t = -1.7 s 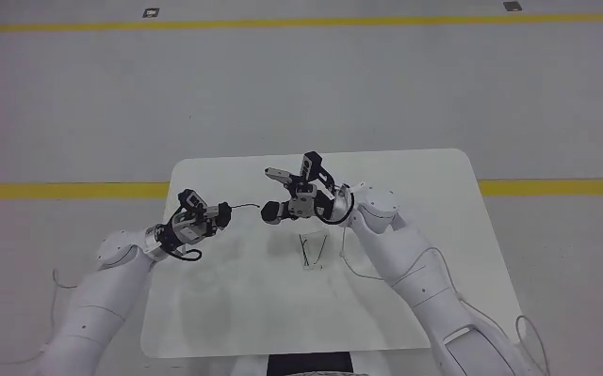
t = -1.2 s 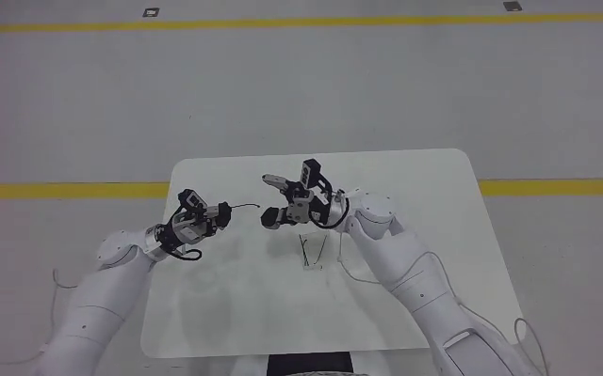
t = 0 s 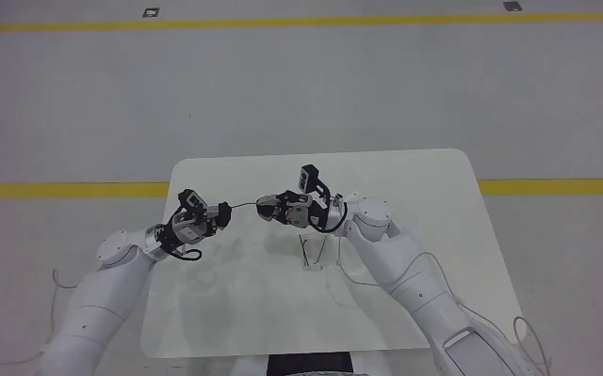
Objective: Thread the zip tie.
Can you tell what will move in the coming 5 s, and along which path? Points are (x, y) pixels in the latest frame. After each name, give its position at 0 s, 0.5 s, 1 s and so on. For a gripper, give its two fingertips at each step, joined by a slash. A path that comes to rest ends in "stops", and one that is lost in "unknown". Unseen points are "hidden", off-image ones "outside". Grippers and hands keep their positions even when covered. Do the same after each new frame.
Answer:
black zip tie: (238, 205) (241, 206) (244, 207) (242, 207) (240, 211) (238, 215) (236, 218) (231, 219) (227, 220) (213, 216) (208, 214)
robot's left gripper: (231, 209)/(231, 209) (242, 219)/(225, 198) (246, 229)/(215, 192) (248, 230)/(217, 194) (250, 232)/(221, 197) (248, 224)/(233, 205) (246, 221)/(236, 208) (246, 221)/(241, 213) (244, 218)/(243, 218) (225, 209)/(224, 208) (222, 209)/(222, 208)
robot's right gripper: (256, 201)/(256, 202) (255, 202)/(255, 202) (254, 203)/(254, 204) (251, 201)/(251, 202) (248, 206)/(247, 207) (248, 211)/(248, 212) (248, 215)/(249, 216) (248, 218)/(248, 218) (245, 218)/(246, 219) (271, 182)/(275, 216) (269, 188)/(291, 218)

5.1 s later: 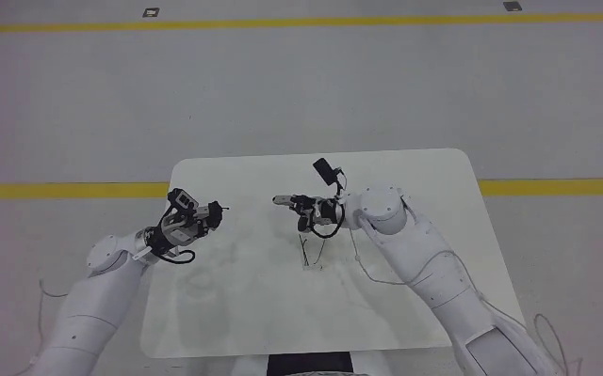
robot's right gripper: (272, 198)/(300, 223) (271, 222)/(307, 234) (283, 235)/(324, 238) (280, 244)/(322, 240) (279, 253)/(320, 244) (285, 246)/(327, 238) (294, 246)/(314, 242) (300, 244)/(306, 244) (294, 245)/(307, 244) (293, 250)/(307, 247) (290, 249)/(303, 247)

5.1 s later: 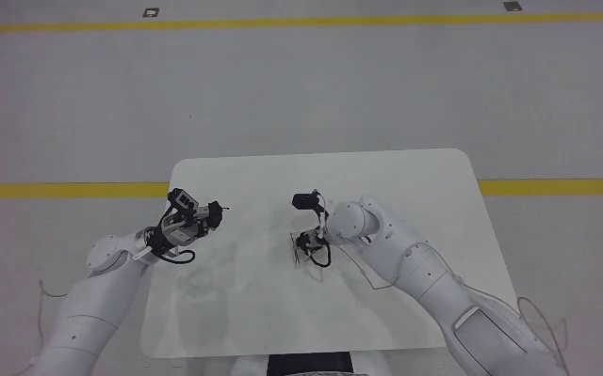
black zip tie: (294, 248) (301, 247) (308, 247) (310, 248) (310, 248) (313, 249) (315, 249) (315, 249) (315, 248) (315, 248) (319, 244)
robot's right gripper: (290, 248)/(302, 247) (295, 245)/(296, 245) (301, 242)/(301, 242) (300, 245)/(320, 243) (299, 250)/(315, 248) (305, 245)/(322, 243) (309, 249)/(320, 247) (308, 250)/(322, 247) (308, 251)/(320, 248) (313, 248)/(314, 248) (310, 239)/(310, 239)

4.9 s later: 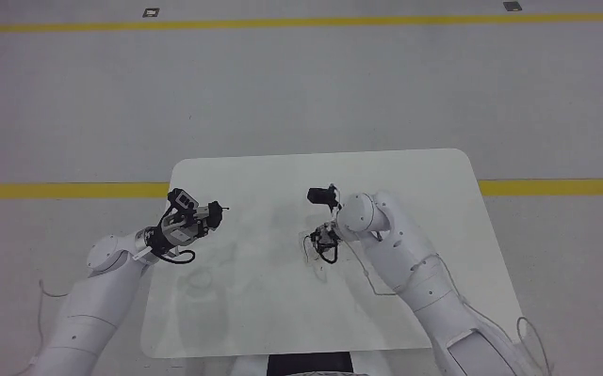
black zip tie: (208, 214) (208, 214) (215, 212) (225, 211) (234, 211) (240, 211) (245, 211) stops
black zip tie: (320, 247) (312, 233) (296, 201) (286, 187) (277, 177) (273, 180) (270, 184) (265, 187) (260, 190) stops
robot's left gripper: (222, 209)/(222, 208) (222, 209)/(222, 208) (228, 207)/(227, 207) (238, 208)/(238, 207) (252, 207)/(252, 207) (261, 204)/(260, 203) stops
robot's right gripper: (312, 244)/(312, 244) (305, 229)/(305, 229) (291, 193)/(291, 193) (277, 177)/(277, 177) (282, 161)/(282, 161) (284, 165)/(285, 165) (268, 173)/(268, 173) (266, 173)/(266, 173) (259, 176)/(259, 176) stops

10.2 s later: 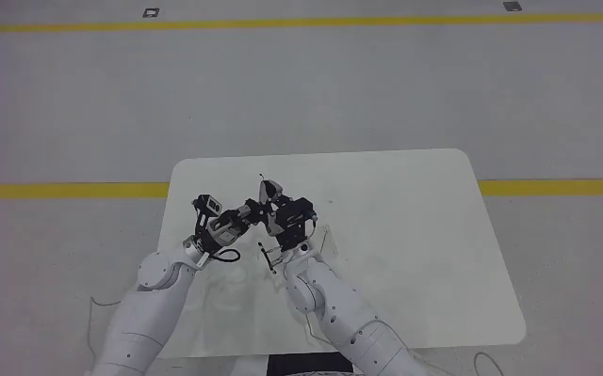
black zip tie: (248, 212) (248, 213) (247, 214) (247, 214) (247, 214) (247, 214) (242, 216) (236, 217) (231, 219) stops
robot's left gripper: (259, 204)/(259, 204) (259, 205)/(259, 205) (258, 206)/(258, 206) (258, 206)/(258, 206) (258, 206)/(258, 206) (258, 205)/(258, 205) (258, 212)/(258, 212) (249, 212)/(249, 212) (244, 215)/(244, 215) stops

